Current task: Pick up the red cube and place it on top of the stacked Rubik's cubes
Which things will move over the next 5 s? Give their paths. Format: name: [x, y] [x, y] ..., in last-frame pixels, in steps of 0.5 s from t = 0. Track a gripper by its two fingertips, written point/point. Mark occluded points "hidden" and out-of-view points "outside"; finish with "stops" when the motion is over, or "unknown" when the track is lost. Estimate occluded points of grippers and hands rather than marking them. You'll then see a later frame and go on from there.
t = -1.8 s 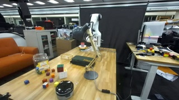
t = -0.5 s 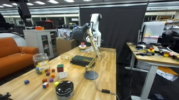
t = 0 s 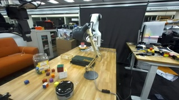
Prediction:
gripper: [29, 41]/[26, 40] [29, 43]/[26, 42] [27, 53]/[22, 51] [24, 58]/[19, 56] [26, 60]/[19, 58] [28, 67]/[20, 65] [28, 66]/[20, 64] [35, 68]/[28, 66] [37, 68]/[31, 66] [39, 67]/[33, 65] [46, 70]/[41, 67]

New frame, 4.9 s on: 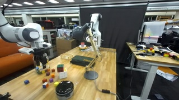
gripper: [44, 68]/[39, 66] [47, 70]/[42, 67] [46, 71]/[43, 67] [46, 75]/[47, 70] [46, 75]/[47, 70] [44, 78]/[45, 73] [41, 82]/[42, 77] [39, 84]/[40, 78] [43, 82]/[44, 76] [42, 85]/[45, 79] [43, 84]/[45, 80]

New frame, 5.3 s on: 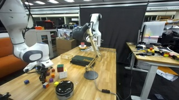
red cube: [44, 81] [45, 77] [48, 72] [51, 66] [54, 61] [53, 60] [57, 59] [62, 57] [61, 59] [62, 61] [62, 62]
gripper: [43, 83]/[44, 81] [45, 80]/[45, 78] [47, 71]/[47, 70] [53, 68]/[53, 66] [54, 62]/[54, 61] [54, 62]/[54, 61] [58, 61]/[58, 59] [62, 59]/[62, 58] [60, 60]/[61, 59] [61, 63]/[62, 62] [61, 64]/[61, 63]

